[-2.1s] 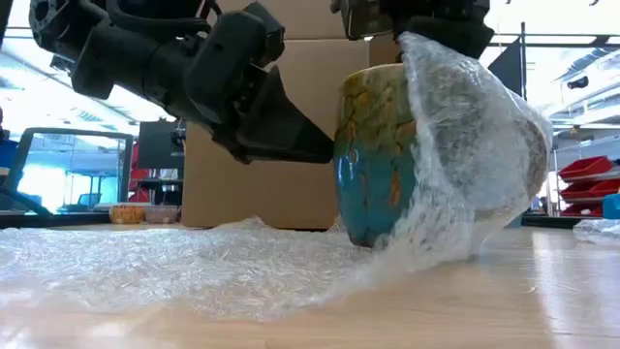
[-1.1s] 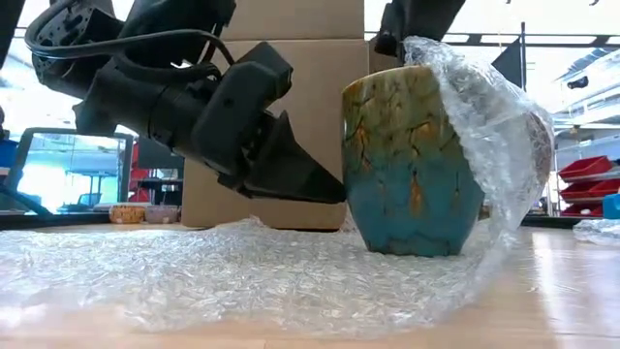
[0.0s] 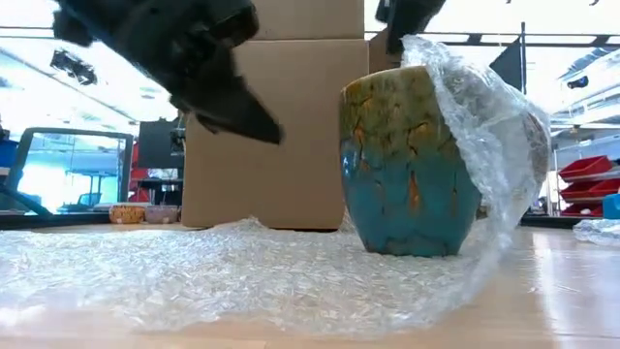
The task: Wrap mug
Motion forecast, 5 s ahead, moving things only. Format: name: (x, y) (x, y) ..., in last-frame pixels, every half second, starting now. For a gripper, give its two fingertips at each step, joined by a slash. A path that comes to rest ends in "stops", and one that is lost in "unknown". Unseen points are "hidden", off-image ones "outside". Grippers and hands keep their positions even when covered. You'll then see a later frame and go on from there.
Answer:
clear bubble wrap sheet: (284, 237) (284, 237) (279, 233) (271, 224) (260, 204) (249, 184) (242, 170) (244, 167) (244, 167) (252, 166) (260, 166)
left gripper: (278, 143)/(282, 133) (152, 210)/(160, 201) (151, 226)/(160, 220) (182, 197)/(194, 188) (200, 156)/(212, 146) (218, 114)/(230, 103) (238, 85)/(251, 75) (251, 95)/(266, 88) (251, 82)/(266, 76) (259, 89)/(275, 82) (268, 96)/(283, 88)
right gripper: (392, 52)/(404, 48) outside outside outside outside outside (399, 25)/(408, 23) (384, 36)/(393, 35) (375, 12)/(385, 7) (393, 28)/(405, 23) (411, 43)/(425, 39)

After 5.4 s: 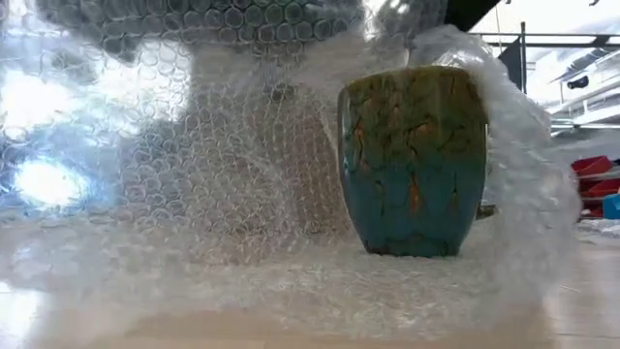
clear bubble wrap sheet: (266, 166) (264, 166) (262, 166) (281, 184) (291, 189) (296, 194) (307, 210) (314, 218) stops
left gripper: (274, 101)/(290, 93) (286, 98)/(303, 91) (299, 96)/(317, 90) (249, 80)/(276, 74) (125, 62)/(159, 47) (112, 59)/(162, 76) (101, 114)/(193, 94) (55, 127)/(157, 78) (0, 91)/(80, 50) outside (0, 176)/(8, 155)
right gripper: (425, 56)/(442, 51) (411, 52)/(426, 48) (396, 47)/(410, 45) (433, 68)/(447, 72) (454, 76)/(470, 80) (459, 79)/(475, 84) (451, 87)/(465, 92) (445, 91)/(457, 97) stops

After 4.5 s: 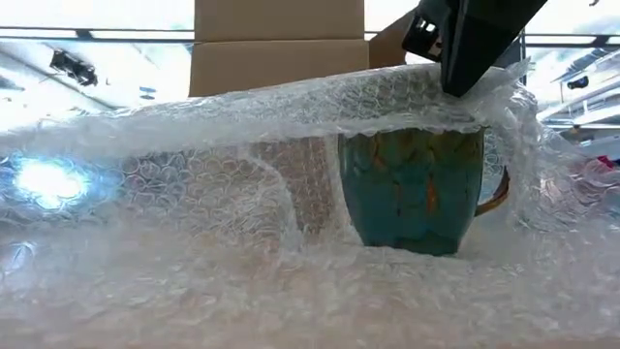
teal and brown ceramic mug: (418, 161) (418, 161) (414, 160) (413, 160) (414, 160) (418, 160) (425, 155) (432, 157) stops
clear bubble wrap sheet: (318, 217) (318, 218) (316, 195) (286, 191) (404, 145) (446, 136) (463, 136) (462, 137) (461, 138) (460, 140) (460, 145)
left gripper: outside (0, 176)/(8, 155) outside (82, 39)/(111, 24) (341, 48)/(359, 38) (431, 73)/(455, 63) (404, 70)/(428, 62) (430, 67)/(454, 59) (442, 63)/(465, 56) (428, 62)/(449, 54) (401, 73)/(417, 63)
right gripper: (446, 90)/(458, 96) (444, 90)/(456, 96) (430, 93)/(442, 99) (437, 80)/(449, 85) (440, 80)/(453, 84) (443, 76)/(455, 80) (437, 49)/(450, 50) outside outside outside outside

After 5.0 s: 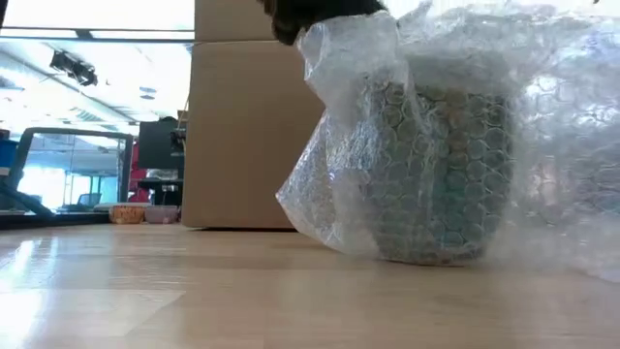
teal and brown ceramic mug: (432, 159) (433, 159) (439, 158) (441, 159) (442, 160) (442, 160) (442, 160) (444, 160) (450, 160) (461, 160) (471, 158)
clear bubble wrap sheet: (460, 145) (459, 155) (465, 154) (466, 151) (467, 152) (468, 147) (469, 147) (473, 147) (477, 146) (483, 145) (487, 145)
left gripper: (401, 73)/(417, 63) (403, 90)/(417, 80) (307, 64)/(314, 55) (303, 61)/(303, 31) (273, 31)/(279, 16) (382, 62)/(398, 49) (418, 84)/(434, 67) (408, 77)/(424, 62) (311, 32)/(320, 21) (357, 86)/(378, 54) (394, 97)/(416, 64)
right gripper: outside (446, 82)/(465, 84) (460, 100)/(480, 100) (439, 67)/(455, 67) (451, 89)/(469, 89) (447, 71)/(465, 71) (421, 26)/(433, 24) (437, 52)/(453, 51) (456, 79)/(475, 79) (455, 68)/(475, 66) outside

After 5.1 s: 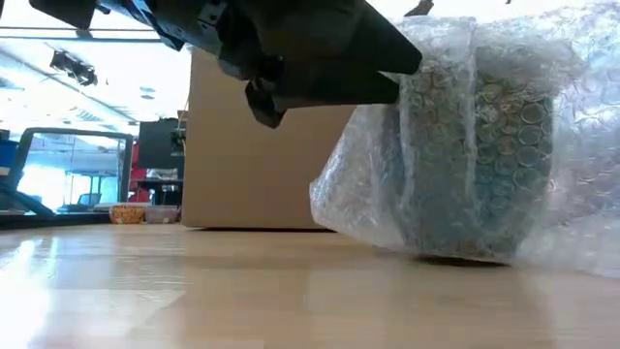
teal and brown ceramic mug: (473, 157) (460, 159) (459, 159) (461, 160) (464, 160) (464, 159) (477, 159) (480, 159) (484, 158) (489, 158) (493, 157)
clear bubble wrap sheet: (487, 144) (485, 150) (486, 152) (488, 154) (490, 155) (491, 156) (495, 157) (496, 156) (500, 155) (505, 153) (510, 152)
left gripper: (398, 95)/(419, 64) (396, 95)/(420, 61) (398, 93)/(422, 58) (400, 90)/(425, 56) (403, 87)/(427, 54) (406, 79)/(434, 49) (340, 38)/(348, 6) (321, 93)/(334, 69) (319, 97)/(333, 73) (323, 88)/(335, 62) (331, 83)/(342, 56)
right gripper: outside (426, 72)/(446, 75) (426, 65)/(445, 68) (426, 57)/(443, 60) (425, 48)/(442, 52) (444, 82)/(463, 85) (464, 91)/(483, 93) (446, 77)/(466, 78) (449, 84)/(468, 85) (456, 98)/(476, 98) (465, 102)/(488, 101)

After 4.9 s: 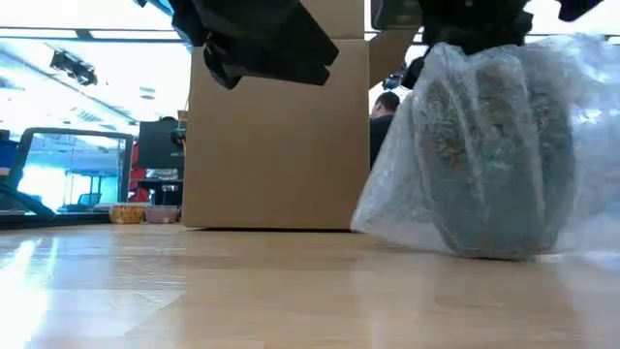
teal and brown ceramic mug: (492, 157) (495, 158) (499, 159) (499, 160) (495, 160) (491, 160) (489, 160) (462, 162) (452, 163) stops
clear bubble wrap sheet: (510, 152) (513, 152) (516, 151) (516, 153) (513, 156) (511, 159) (507, 162) (489, 151) (481, 152) stops
left gripper: (325, 80)/(336, 53) (353, 91)/(365, 67) (380, 101)/(394, 81) (397, 109)/(410, 90) (397, 114)/(408, 93) (398, 118)/(407, 95) (400, 118)/(410, 97) (394, 102)/(410, 80) stops
right gripper: (462, 109)/(481, 109) (478, 74)/(513, 73) (494, 38)/(545, 38) (502, 27)/(557, 27) (499, 51)/(539, 52) (496, 75)/(521, 78) (497, 118)/(518, 118) (451, 112)/(471, 112) (440, 76)/(455, 80) (478, 72)/(493, 74) (479, 91)/(497, 93)

